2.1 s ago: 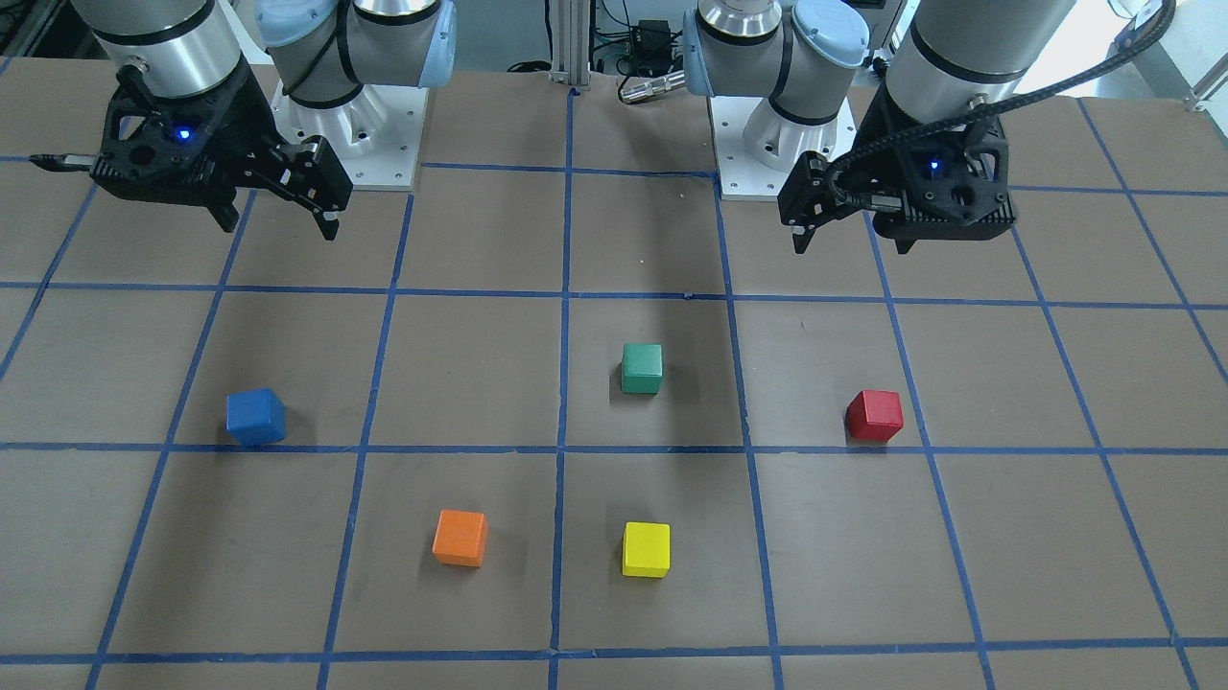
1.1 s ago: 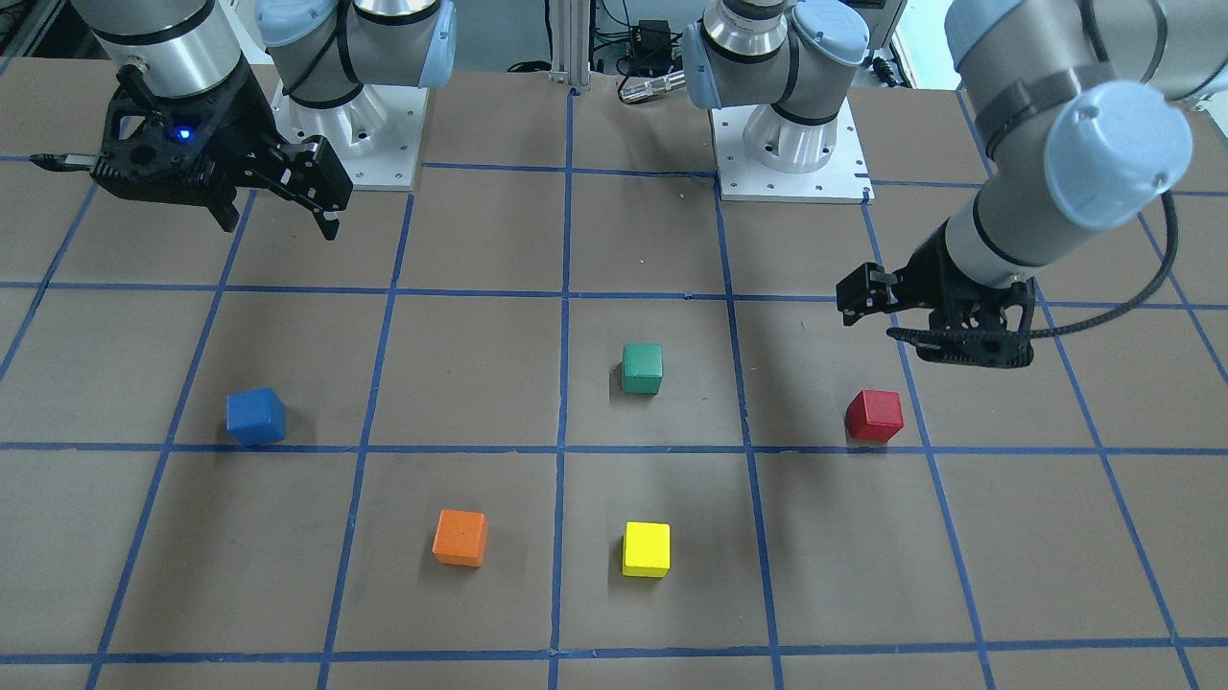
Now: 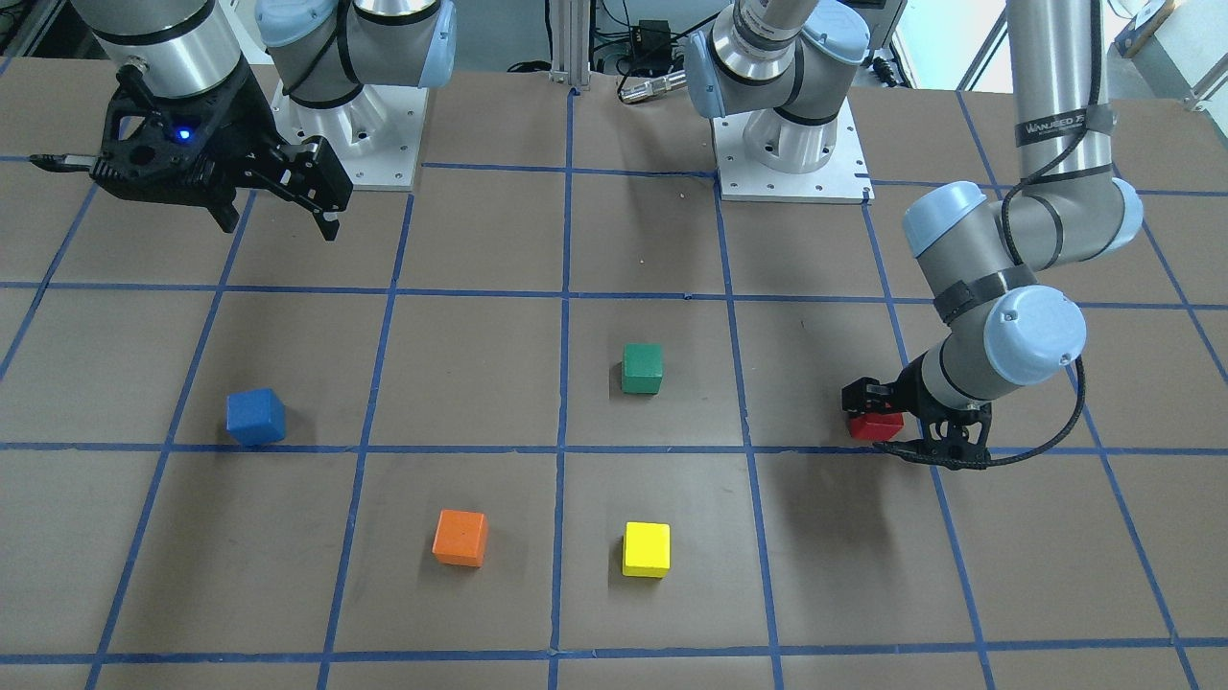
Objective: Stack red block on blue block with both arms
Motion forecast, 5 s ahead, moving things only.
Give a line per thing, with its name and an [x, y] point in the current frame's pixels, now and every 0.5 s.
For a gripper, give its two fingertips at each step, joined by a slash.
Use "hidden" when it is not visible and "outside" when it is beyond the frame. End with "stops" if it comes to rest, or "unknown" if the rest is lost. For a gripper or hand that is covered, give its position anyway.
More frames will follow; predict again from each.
red block: [875, 416] [807, 419] [738, 422] [670, 425] [578, 444] [565, 448] stops
robot's left gripper: [919, 417]/[854, 411] [901, 423]/[854, 420] [860, 426]/[820, 424] [695, 425]/[652, 427] [597, 438]/[555, 440] [592, 453]/[540, 453] [690, 437]/[610, 426] [882, 343]/[792, 321] [905, 254]/[809, 234] [889, 242]/[796, 225] [886, 260]/[793, 245]

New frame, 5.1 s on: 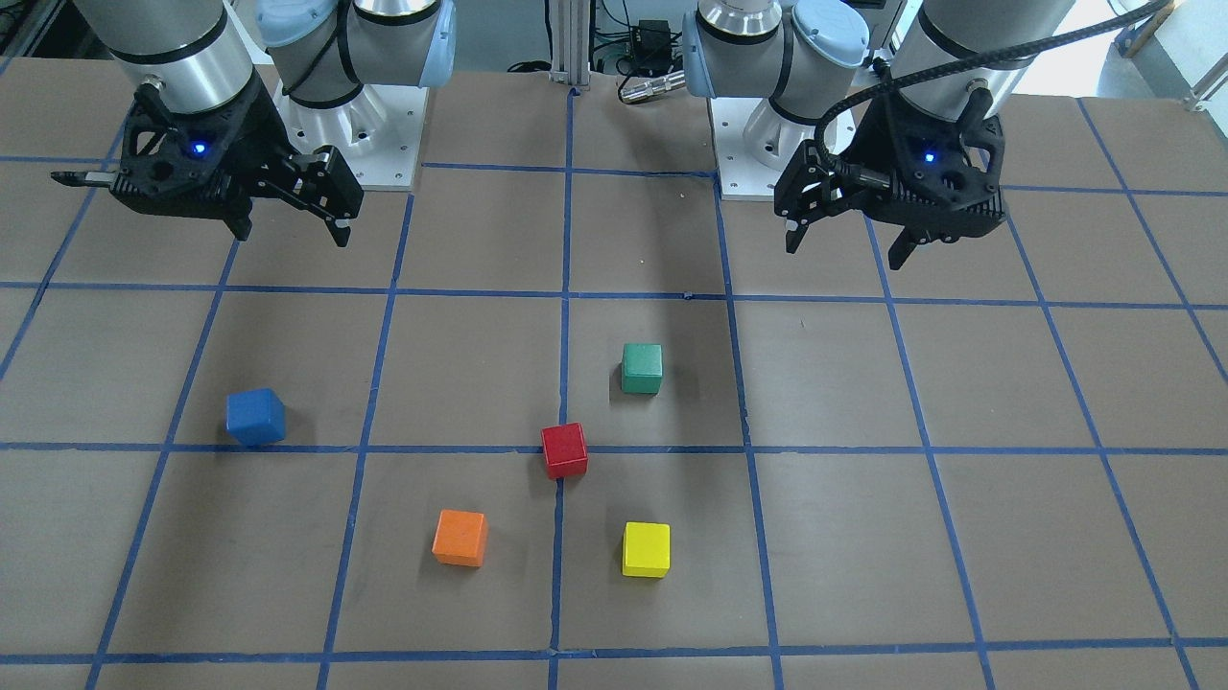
red block: [564, 450] [564, 450] [564, 450] [564, 450] [564, 450] [564, 450] [560, 448] [554, 444] [547, 440] [423, 412] [304, 385]
robot's right gripper: [343, 242]/[252, 236] [369, 277]/[284, 274] [446, 330]/[361, 335] [527, 370]/[449, 377] [574, 400]/[500, 410] [591, 421]/[521, 433] [597, 441]/[528, 453] [582, 445]/[530, 453] [565, 435]/[524, 440] [471, 416]/[424, 415] [333, 380]/[283, 377]

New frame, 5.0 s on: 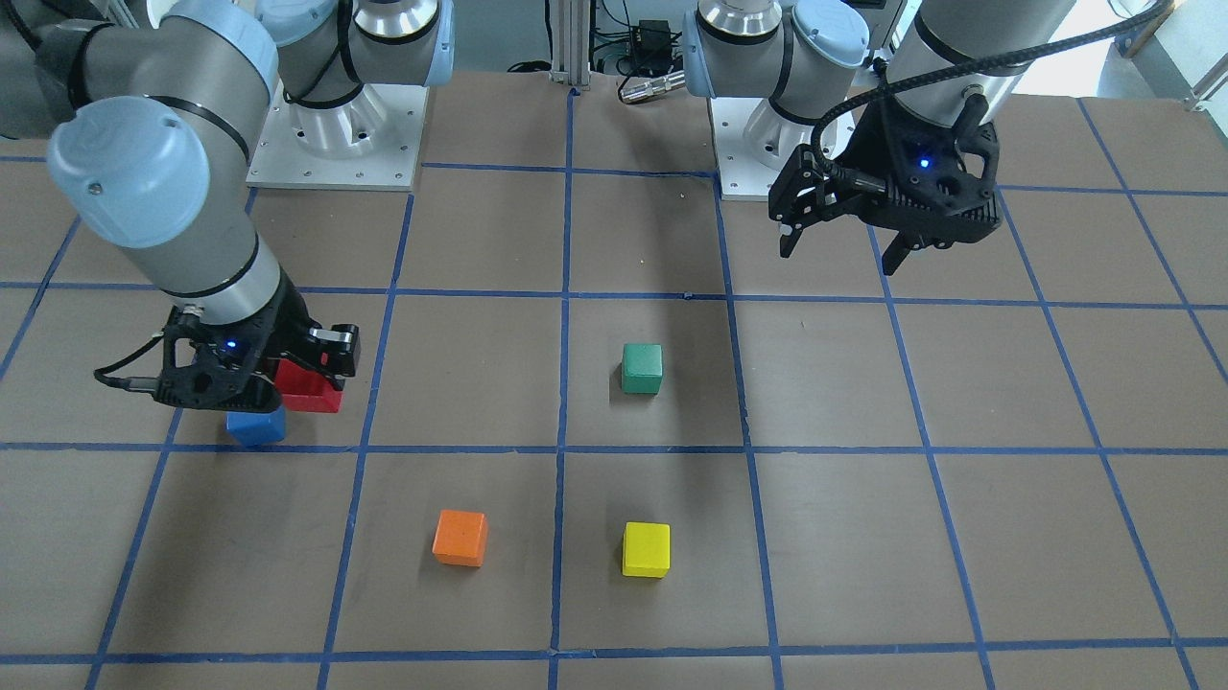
red block: [309, 385] [247, 379] [210, 380] [218, 392] [225, 405] stops
robot's right gripper: [343, 383]/[293, 380] [252, 364]/[202, 366] [237, 374]/[187, 379] [241, 388]/[192, 395] [252, 396]/[205, 404] [253, 403]/[206, 411] [249, 403]/[203, 411] [257, 401]/[212, 409] [259, 400]/[202, 410] [259, 389]/[179, 401] [222, 327]/[132, 336]

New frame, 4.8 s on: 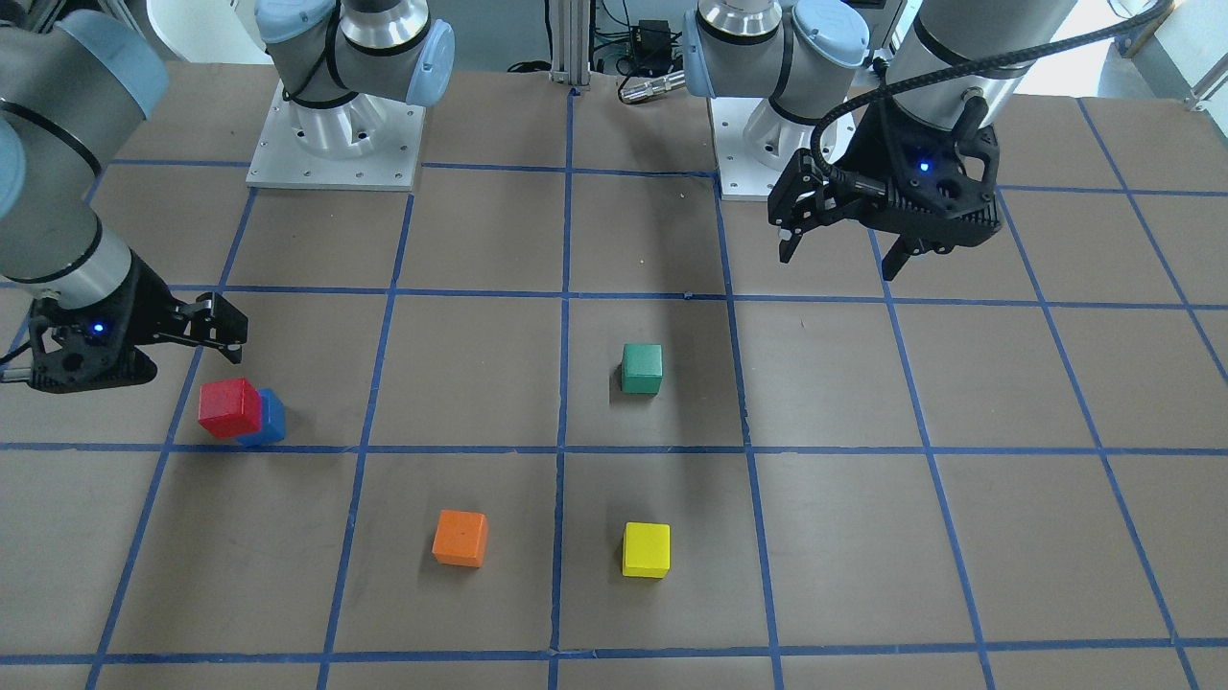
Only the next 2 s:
robot's left gripper: [880, 274]/[786, 258] [880, 274]/[787, 258] [886, 271]/[792, 256] [892, 268]/[797, 254] [904, 265]/[808, 253]
robot's right gripper: [236, 357]/[151, 367] [235, 296]/[142, 299] [312, 270]/[219, 272] [327, 251]/[234, 245] [336, 247]/[244, 238]

